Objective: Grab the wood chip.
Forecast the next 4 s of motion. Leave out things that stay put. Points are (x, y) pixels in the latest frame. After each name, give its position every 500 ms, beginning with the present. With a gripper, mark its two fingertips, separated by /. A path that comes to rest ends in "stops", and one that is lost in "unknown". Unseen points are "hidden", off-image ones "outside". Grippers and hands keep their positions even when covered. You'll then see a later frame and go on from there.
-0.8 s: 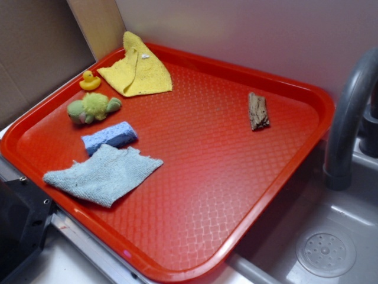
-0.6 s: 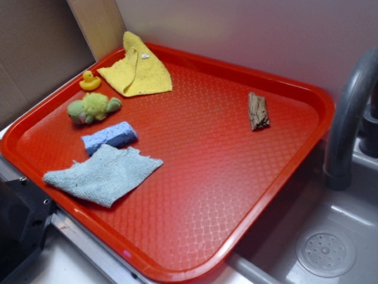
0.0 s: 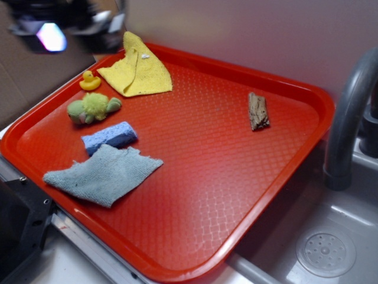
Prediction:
brown wood chip: (258, 111) (258, 111) (258, 111) (258, 111) (258, 111) (255, 110) (254, 109) (221, 88) (154, 55)
robot's right gripper: (68, 50)/(111, 49) (170, 76)/(212, 68) (170, 76)/(212, 68) (207, 94)/(250, 89) (250, 109)/(295, 107) (243, 123)/(278, 127) (247, 123)/(268, 126) (223, 110)/(244, 113) (150, 58)/(168, 54)

